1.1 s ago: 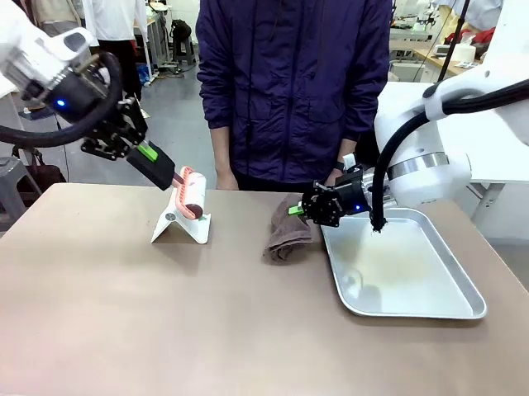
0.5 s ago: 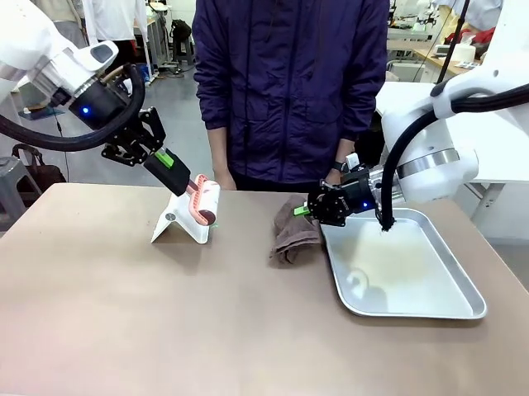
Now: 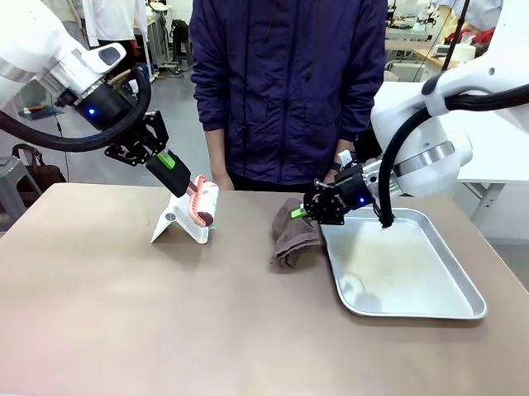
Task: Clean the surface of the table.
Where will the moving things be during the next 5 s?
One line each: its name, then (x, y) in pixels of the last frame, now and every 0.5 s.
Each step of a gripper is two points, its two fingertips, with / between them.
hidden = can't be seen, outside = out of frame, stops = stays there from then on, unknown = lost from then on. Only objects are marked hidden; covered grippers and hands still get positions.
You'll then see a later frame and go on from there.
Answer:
lint roller with black handle: (186, 188) (189, 194) (191, 200) (191, 206) stops
brown cloth: (295, 233) (291, 238) (288, 241) (287, 242) (286, 242) (287, 243) (290, 243) stops
robot's left gripper: (174, 168)/(166, 173) (182, 169)/(175, 173) (183, 179)/(175, 183) (183, 186)/(175, 190) (180, 187)/(173, 191) (186, 179)/(157, 194) (180, 172)/(149, 188) (171, 158)/(139, 177) (149, 162)/(121, 181) (91, 181)/(80, 204) (49, 181)/(56, 214)
robot's right gripper: (295, 220)/(293, 218) (293, 226)/(290, 223) (290, 229)/(287, 227) (290, 230)/(287, 228) (291, 232)/(288, 230) (301, 239)/(279, 222) (301, 238)/(278, 220) (306, 235)/(279, 217) (325, 213)/(290, 202) (327, 225)/(299, 200) (374, 219)/(367, 183)

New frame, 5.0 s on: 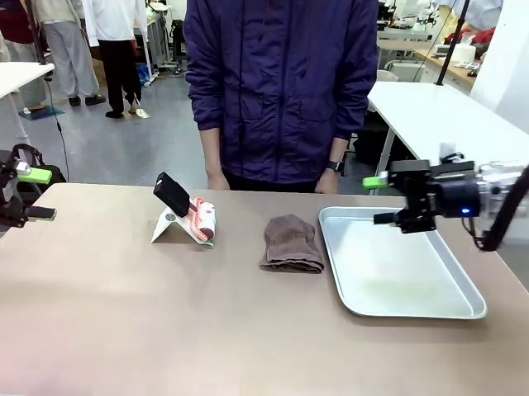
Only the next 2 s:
robot's left gripper: (49, 181)/(56, 214) (39, 176)/(52, 207) (44, 182)/(55, 213) stops
robot's right gripper: (374, 219)/(367, 183) (434, 226)/(446, 189) (425, 217)/(436, 181) stops

